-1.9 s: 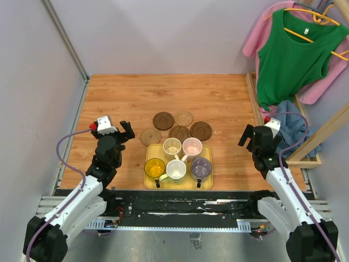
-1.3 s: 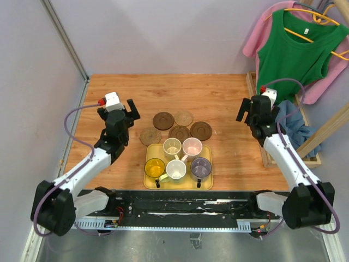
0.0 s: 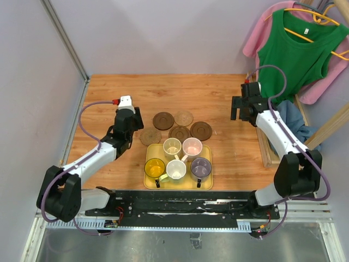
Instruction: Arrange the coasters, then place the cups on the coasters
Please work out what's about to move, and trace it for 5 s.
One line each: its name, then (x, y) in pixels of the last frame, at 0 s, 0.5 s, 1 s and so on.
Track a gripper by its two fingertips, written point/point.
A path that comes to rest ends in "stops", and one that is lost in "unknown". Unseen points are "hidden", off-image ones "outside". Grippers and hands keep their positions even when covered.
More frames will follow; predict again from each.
light woven coaster: (151, 136) (151, 136) (151, 136) (153, 132) (145, 122) (135, 111) (136, 110) hidden hidden hidden hidden
dark brown coaster: (179, 134) (179, 134) (179, 134) (179, 134) (179, 134) (179, 134) (179, 134) (179, 134) (179, 134) (179, 134) (189, 133)
dark brown coaster: (201, 131) (201, 131) (201, 131) (202, 131) (210, 123) (222, 110) stops
robot's left gripper: (131, 118)/(140, 117) (142, 126)/(142, 126) (150, 134)/(150, 134) (153, 129)/(153, 129) (142, 121)/(142, 121) (134, 108)/(135, 108) (135, 104)/(135, 104) (155, 109)/(155, 109) (166, 113)/(166, 113) (170, 113)/(170, 113) (170, 115)/(170, 115)
robot's right gripper: (237, 117)/(257, 118) (220, 124)/(220, 124) (202, 132)/(202, 132) (201, 131)/(202, 131) (216, 123)/(216, 123) (223, 108)/(223, 108) (223, 102)/(223, 102) (197, 108)/(198, 108) (181, 125)/(181, 125) (178, 135)/(178, 135) (189, 134)/(189, 134)

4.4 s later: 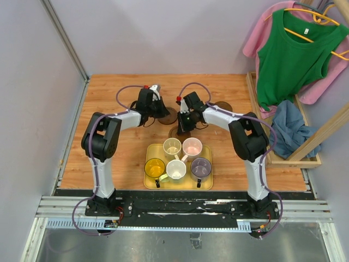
dark brown coaster: (167, 116) (167, 116) (167, 116) (167, 116) (164, 112) (162, 108) stops
dark brown coaster: (179, 134) (186, 133) (202, 129) (210, 121) (206, 115) (203, 110) stops
robot's left gripper: (169, 113)/(169, 113) (170, 115)/(170, 115) (170, 116)/(170, 116) (170, 115)/(170, 115) (166, 110)/(166, 110) (160, 106)/(160, 106) (159, 106)/(159, 106) (158, 106)/(158, 106) (156, 110)/(157, 110) (155, 109)/(155, 109) (154, 105)/(154, 105)
robot's right gripper: (178, 134)/(178, 134) (186, 134)/(186, 134) (209, 128)/(210, 128) (211, 118)/(211, 118) (204, 112)/(204, 112) (202, 108)/(203, 108) (202, 106)/(202, 106) (200, 96)/(200, 96) (185, 110)/(185, 110) (184, 117)/(185, 117) (183, 114)/(183, 114)

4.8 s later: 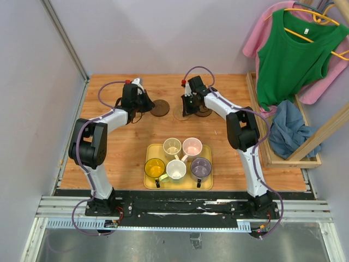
robot's left gripper: (155, 105)/(155, 105) (154, 107)/(154, 107) (154, 107)/(154, 107) (154, 107)/(154, 107) (154, 107)/(154, 107) (146, 99)/(149, 99) (126, 103)/(142, 99) (117, 107)/(135, 103) (127, 115)/(144, 113) (133, 123)/(150, 121) (133, 127)/(150, 125)
robot's right gripper: (183, 116)/(184, 116) (183, 113)/(183, 113) (182, 112)/(182, 112) (181, 112)/(182, 112) (182, 102)/(183, 101) (205, 98)/(208, 98) (226, 99)/(246, 99) (235, 98)/(256, 101) (223, 125)/(243, 125) (210, 142)/(222, 141) (196, 141)/(205, 139)

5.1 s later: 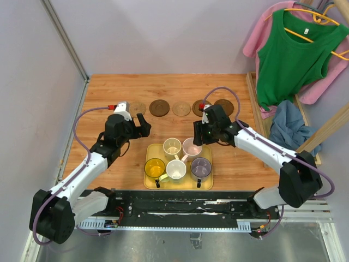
pink mug: (192, 148) (192, 148) (190, 147) (190, 146) (196, 146) (201, 142) (213, 132) (220, 130) stops
robot's right gripper: (194, 143)/(203, 141) (198, 146)/(202, 145) (198, 138)/(199, 138) (197, 136)/(198, 136) (203, 136)/(203, 136) (206, 134)/(206, 133) (219, 121)/(220, 120) (229, 124)/(230, 123) (227, 127)/(236, 126) (216, 124)/(233, 121) (207, 126)/(209, 125)

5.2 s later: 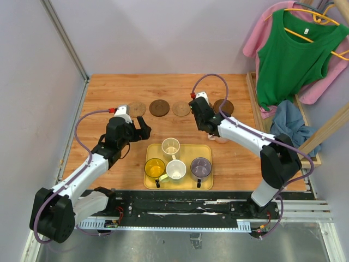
pink mug: (222, 132) (222, 132) hidden hidden hidden hidden hidden hidden hidden (239, 107) (229, 99)
robot's right gripper: (203, 124)/(205, 123) (207, 132)/(208, 132) (217, 139)/(218, 139) (213, 139)/(234, 137) (211, 142)/(231, 144) (213, 145)/(227, 148) (215, 143)/(226, 146) (220, 144)/(223, 144) (224, 143)/(226, 144) (237, 121)/(239, 122) (230, 110)/(232, 110)

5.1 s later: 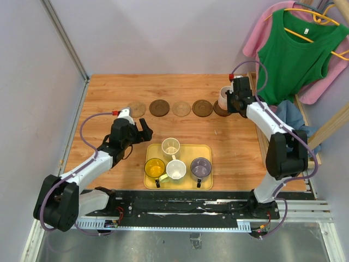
robot's right gripper: (229, 109)/(231, 109) (228, 110)/(230, 110) (226, 111)/(229, 111) (226, 112)/(228, 112) (227, 112)/(229, 112) (223, 110)/(232, 110) (221, 115)/(240, 116) (209, 146)/(228, 144) (204, 169)/(222, 164) (196, 180)/(215, 174) (197, 181)/(216, 176)

